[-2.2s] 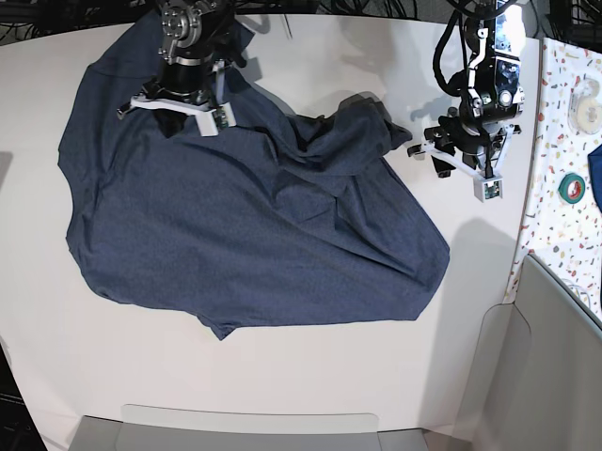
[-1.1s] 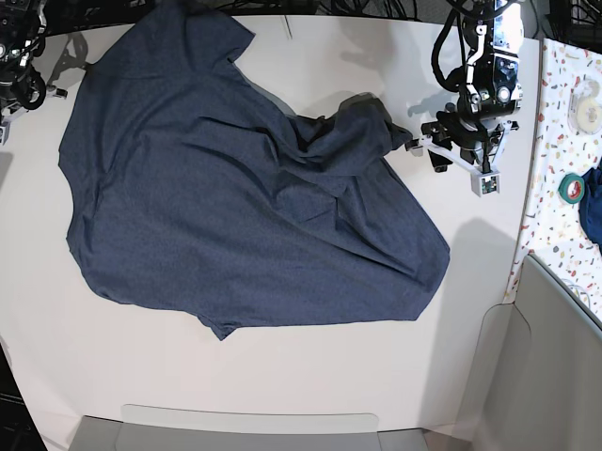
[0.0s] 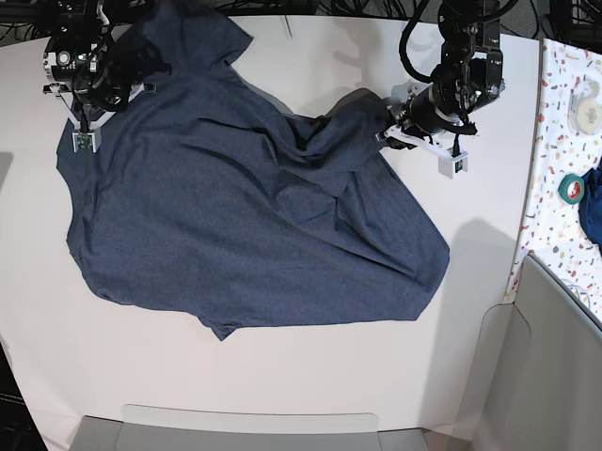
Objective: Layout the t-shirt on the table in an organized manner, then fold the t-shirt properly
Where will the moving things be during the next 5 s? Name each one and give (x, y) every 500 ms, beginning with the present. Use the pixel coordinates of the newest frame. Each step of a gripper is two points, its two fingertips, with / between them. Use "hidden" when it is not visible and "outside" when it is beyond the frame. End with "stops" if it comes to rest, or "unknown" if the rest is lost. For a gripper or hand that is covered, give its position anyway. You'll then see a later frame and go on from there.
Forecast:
dark blue t-shirt: (233, 198) (241, 192) (245, 188) (246, 181) (246, 181) (247, 181) (252, 180) (263, 181) (273, 182) stops
robot's left gripper: (390, 133)/(385, 135) (460, 146)/(459, 147) (473, 113)/(472, 114) (448, 90)/(446, 91) (501, 133)/(489, 141) (412, 150)/(403, 153) (427, 146)/(424, 147) (476, 174)/(473, 175) (483, 197)/(459, 204) (473, 169)/(449, 176) (473, 165)/(449, 172)
robot's right gripper: (117, 101)/(117, 101) (85, 108)/(85, 108) (80, 108)/(80, 108) (80, 116)/(80, 116) (82, 118)/(82, 118) (126, 86)/(126, 86) (113, 67)/(113, 67) (104, 68)/(104, 68) (96, 98)/(88, 95) (93, 51)/(88, 42) (113, 59)/(109, 49)

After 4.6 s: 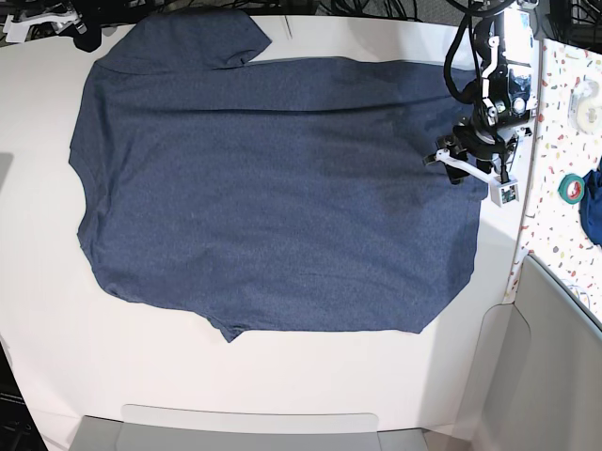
dark blue t-shirt: (273, 182) (273, 182) (273, 182) (274, 182) (274, 182) (275, 182) (276, 181) (274, 178) (272, 174) (269, 176) (267, 196)
robot's left gripper: (474, 169)/(450, 176) (473, 165)/(449, 172) (473, 165)/(450, 172) (503, 169)/(481, 179) (532, 103)/(527, 124) (514, 77)/(518, 100) (489, 81)/(492, 103) (473, 69)/(474, 80) (481, 75)/(481, 76) (484, 101)/(484, 102) (482, 151)/(482, 151)
robot's right gripper: (101, 45)/(95, 36) (127, 63)/(123, 54) (150, 53)/(144, 45) (176, 52)/(170, 46) (173, 46)/(173, 46) (171, 46)/(170, 46) (167, 46)/(166, 45) (167, 45)/(166, 45) (153, 36)/(152, 36) (146, 55)/(146, 55) (129, 121)/(128, 121)

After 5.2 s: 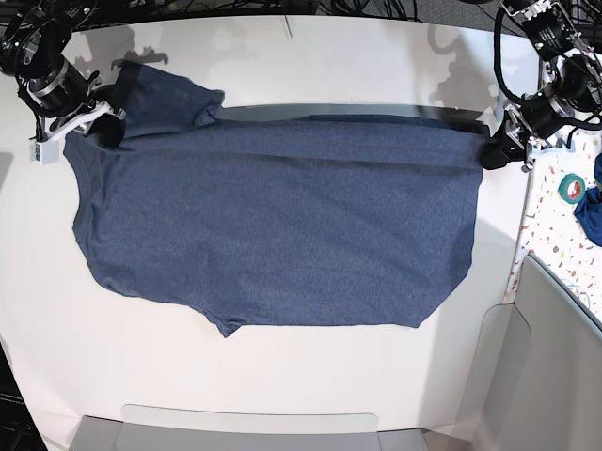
robot's left gripper: (485, 161)/(485, 161) (471, 158)/(471, 159) (472, 162)/(472, 163) (474, 161)/(474, 163) (473, 153)/(472, 165) stops
robot's right gripper: (123, 132)/(122, 132) (121, 142)/(121, 141) (153, 159)/(152, 158) (140, 159)/(135, 158) (145, 155)/(124, 149) (125, 128)/(113, 116) (144, 103)/(136, 90) (121, 103)/(108, 92) (133, 91)/(119, 76) (167, 91)/(166, 91) (176, 176)/(176, 176)

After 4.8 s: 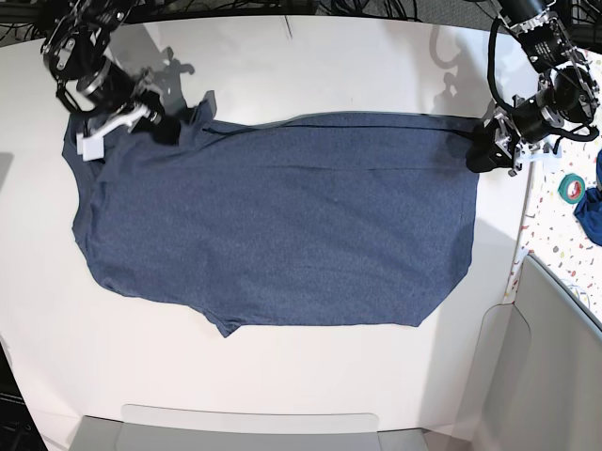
dark blue t-shirt: (270, 213) (271, 215) (271, 215) (271, 215) (271, 215) (271, 215) (271, 215) (271, 215) (271, 215) (271, 215) (272, 189)
robot's left gripper: (473, 153)/(472, 165) (473, 153)/(471, 165) (473, 153)/(471, 165) (472, 146)/(470, 158) (471, 147)/(469, 158) (471, 142)/(469, 154) (475, 143)/(473, 155) (489, 129)/(487, 148) (474, 126)/(470, 145) (460, 133)/(457, 152) (466, 133)/(466, 135)
robot's right gripper: (179, 130)/(179, 130) (217, 204)/(216, 204) (204, 211)/(187, 196) (150, 212)/(128, 198) (83, 116)/(81, 92) (83, 151)/(87, 126) (90, 138)/(90, 136) (90, 137)/(90, 136) (90, 137)/(90, 136) (89, 136)/(89, 135) (92, 124)/(92, 123)

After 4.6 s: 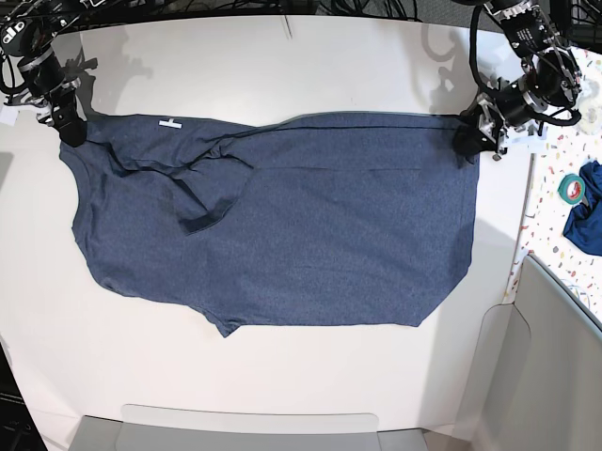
dark blue t-shirt: (271, 215) (272, 183) (272, 151) (273, 138) stops
robot's left gripper: (460, 134)/(458, 148) (474, 121)/(473, 123) (479, 72)/(478, 74) (472, 64)/(471, 67) (474, 62)/(473, 68) (494, 64)/(490, 80) (538, 86)/(535, 99) (498, 184)/(493, 202) (493, 190)/(485, 211) (470, 204)/(459, 223) (446, 200)/(433, 215)
robot's right gripper: (89, 136)/(89, 135) (92, 106)/(92, 105) (70, 57)/(70, 55) (69, 57)/(69, 55) (29, 60)/(27, 46) outside (0, 95)/outside (53, 205)/(40, 194) (188, 199)/(172, 193) (231, 184)/(212, 180) (238, 175)/(220, 171)

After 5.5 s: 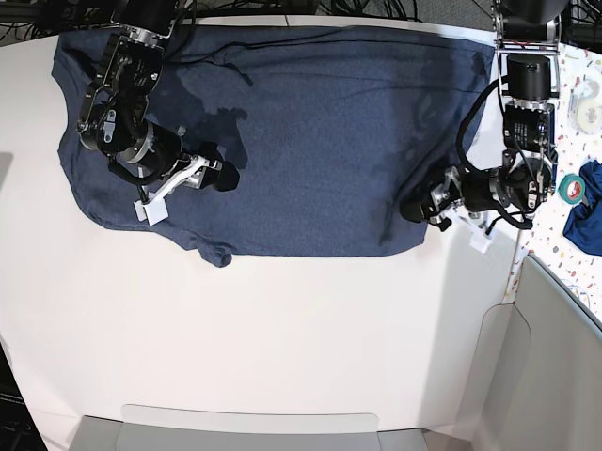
dark blue t-shirt: (268, 137) (267, 136) (269, 137) (269, 137) (269, 137) (269, 137) (269, 137) (271, 132) (273, 128) stops
robot's left gripper: (418, 180)/(403, 192) (412, 201)/(397, 211) (433, 215)/(428, 219) stops
robot's right gripper: (238, 176)/(220, 172) (237, 176)/(219, 171) (237, 175)/(219, 171) (228, 193)/(210, 189) (162, 268)/(125, 268) (188, 243)/(150, 246) (201, 232)/(163, 236) (195, 207)/(193, 208) (199, 200)/(196, 201) (197, 179)/(180, 186) (205, 210)/(167, 228)

